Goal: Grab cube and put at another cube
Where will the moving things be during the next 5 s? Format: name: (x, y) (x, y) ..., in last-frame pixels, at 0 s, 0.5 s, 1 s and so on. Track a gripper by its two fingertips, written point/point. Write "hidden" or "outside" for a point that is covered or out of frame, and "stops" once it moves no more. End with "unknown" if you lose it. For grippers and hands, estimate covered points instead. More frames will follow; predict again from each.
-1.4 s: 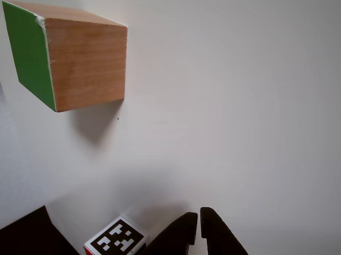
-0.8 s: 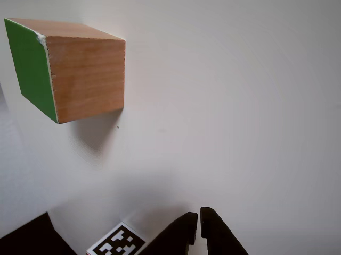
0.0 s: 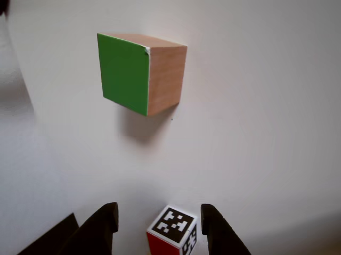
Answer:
wooden cube with green top: (142, 72) (135, 81) (141, 143) (121, 184) (134, 201) (147, 209) stops
black gripper: (116, 203)/(203, 205) (82, 207)/(204, 204) (69, 209)/(204, 204) (59, 211)/(204, 204) (75, 209)/(204, 204) (89, 208)/(204, 204) (90, 208)/(204, 204) (90, 208)/(204, 204) (89, 208)/(204, 204) (89, 208)/(204, 204) (85, 208)/(204, 204)

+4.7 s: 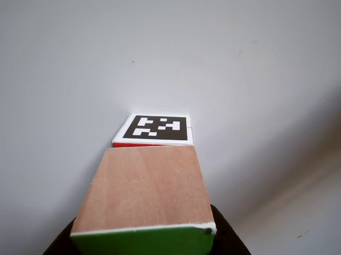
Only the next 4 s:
wooden cube with green top: (147, 209) (147, 210) (147, 211) (158, 191) (175, 156) (221, 187) (207, 236) hidden hidden
black gripper: (89, 208)/(204, 204) (83, 208)/(204, 204) (76, 208)/(205, 204) (66, 210)/(204, 203) (53, 213)/(203, 203) (161, 211)/(202, 206) (195, 213)/(202, 208) stops

